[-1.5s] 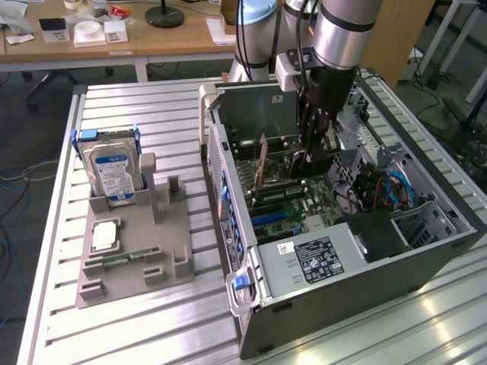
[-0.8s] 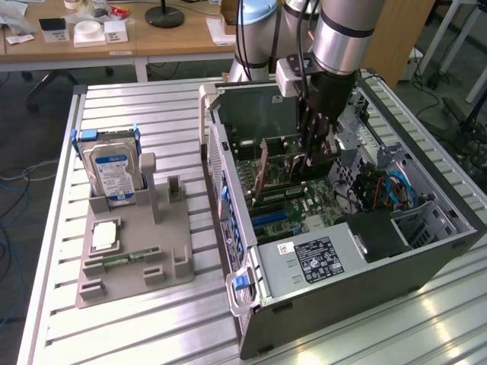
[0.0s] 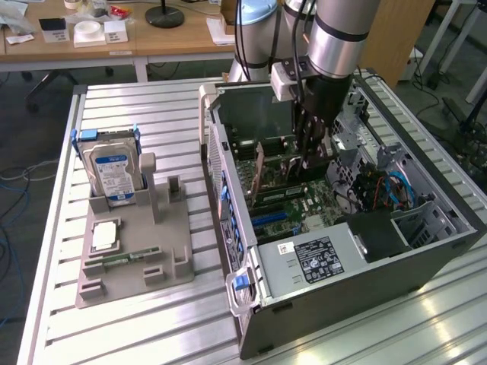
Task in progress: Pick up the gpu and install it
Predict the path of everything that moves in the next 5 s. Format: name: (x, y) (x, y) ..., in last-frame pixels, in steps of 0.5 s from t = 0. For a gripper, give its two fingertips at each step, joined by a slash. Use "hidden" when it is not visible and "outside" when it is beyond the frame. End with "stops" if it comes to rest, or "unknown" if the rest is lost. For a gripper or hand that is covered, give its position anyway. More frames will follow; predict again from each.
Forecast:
graphics card with black heatsink: (292, 174) (291, 176) (290, 178) (288, 180) (287, 182) (286, 184) (285, 187) (283, 190) (282, 192) (281, 194) (280, 196)
black robot gripper: (306, 175)/(304, 169) (304, 177)/(302, 171) (302, 179)/(300, 173) (301, 181)/(298, 175) (299, 183)/(297, 177) (298, 185)/(295, 179) (296, 187)/(294, 181) (294, 190)/(292, 184) (293, 193)/(290, 187) (292, 195)/(289, 189) (291, 197)/(288, 190)

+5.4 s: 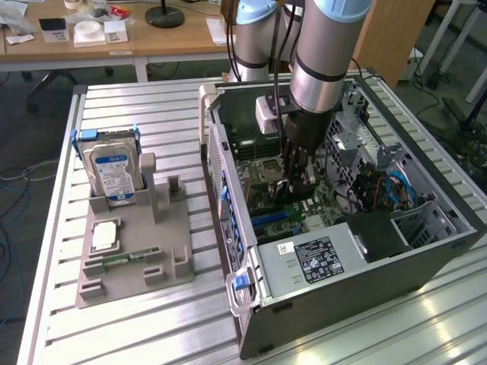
black robot gripper: (290, 198)/(288, 192) (289, 199)/(287, 193) (288, 201)/(286, 195) (287, 202)/(285, 196) (287, 203)/(285, 197) (287, 204)/(284, 198) (286, 205)/(284, 198) (285, 205)/(283, 199) stops

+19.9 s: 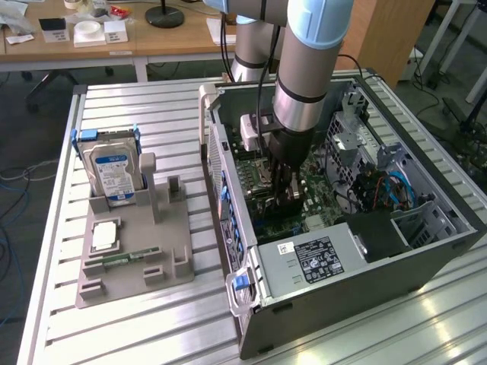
black robot gripper: (278, 206)/(276, 202) (279, 205)/(276, 198) (279, 205)/(276, 194) (280, 204)/(275, 191) (281, 203)/(275, 187) (283, 200)/(275, 182) (284, 193)/(277, 175) (285, 189)/(278, 171) (285, 189)/(278, 171) (284, 187)/(279, 173) (283, 185)/(280, 176)

